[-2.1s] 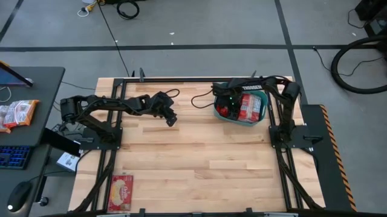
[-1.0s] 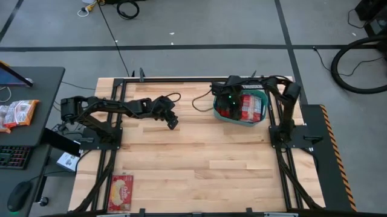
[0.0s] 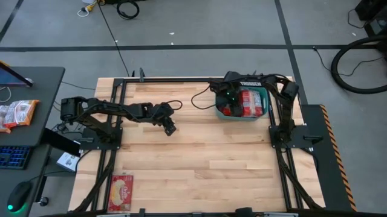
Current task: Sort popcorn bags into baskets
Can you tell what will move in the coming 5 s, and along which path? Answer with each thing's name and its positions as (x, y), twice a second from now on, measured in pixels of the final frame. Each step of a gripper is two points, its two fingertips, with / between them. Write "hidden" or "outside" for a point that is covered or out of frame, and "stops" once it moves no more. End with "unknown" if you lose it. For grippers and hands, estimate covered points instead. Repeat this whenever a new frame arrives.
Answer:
red popcorn bag: (120, 193) (120, 193) (120, 193) (120, 193) (120, 193) (120, 193) (120, 193) (144, 179) (178, 149) (186, 143) (186, 142)
robot's left gripper: (171, 119)/(174, 123) (168, 120)/(171, 125) (167, 119)/(170, 123) (167, 119)/(170, 123) (157, 127)/(160, 132) (128, 164)/(128, 170) (112, 187)/(109, 194) (129, 181)/(127, 188) (168, 146)/(169, 153) (173, 144)/(174, 150) (176, 145)/(177, 151)
robot's right gripper: (235, 108)/(234, 103) (240, 113)/(237, 107) (242, 112)/(241, 112) (238, 105)/(238, 105) (227, 99)/(227, 99) (209, 96)/(209, 96) (204, 122)/(204, 122) (201, 146)/(201, 146) (199, 149)/(199, 148) (191, 156)/(199, 155) (183, 150)/(190, 150)

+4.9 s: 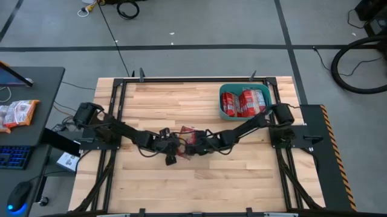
red popcorn bag: (187, 143) (181, 140) (214, 93) (224, 94) (230, 96) (230, 97) (229, 99) stops
robot's left gripper: (175, 144)/(176, 150) (179, 149)/(181, 155) (170, 134)/(172, 140) (165, 137)/(166, 143) (152, 126)/(151, 133) (158, 122)/(157, 128) (161, 129)/(160, 134) (162, 128)/(160, 134) (164, 128)/(163, 134) (163, 127)/(162, 134) (164, 119)/(165, 125)
robot's right gripper: (186, 151)/(193, 151) (185, 143)/(187, 142) (214, 102)/(215, 102) (240, 99)/(241, 99) (234, 107)/(238, 106) (235, 101)/(238, 101) (241, 103)/(242, 103) (239, 105)/(241, 105) (234, 102)/(238, 102) (235, 104)/(240, 103) (232, 95)/(239, 93)

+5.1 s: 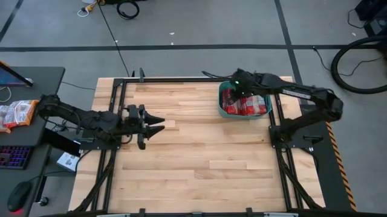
robot's left gripper: (165, 119)/(165, 126) (178, 102)/(179, 104) (170, 94)/(171, 94) (170, 101)/(171, 102) (162, 113)/(162, 114) (152, 118)/(152, 119) (151, 123)/(151, 124) (151, 123)/(151, 124) (151, 123)/(151, 124) (151, 126)/(151, 127) (151, 126)/(151, 127)
robot's right gripper: (231, 95)/(237, 91) (223, 109)/(223, 108) (229, 108)/(229, 106) (232, 118)/(231, 116) (254, 132)/(252, 128) (265, 135)/(263, 132) (250, 140)/(248, 138) (244, 137)/(243, 134) stops

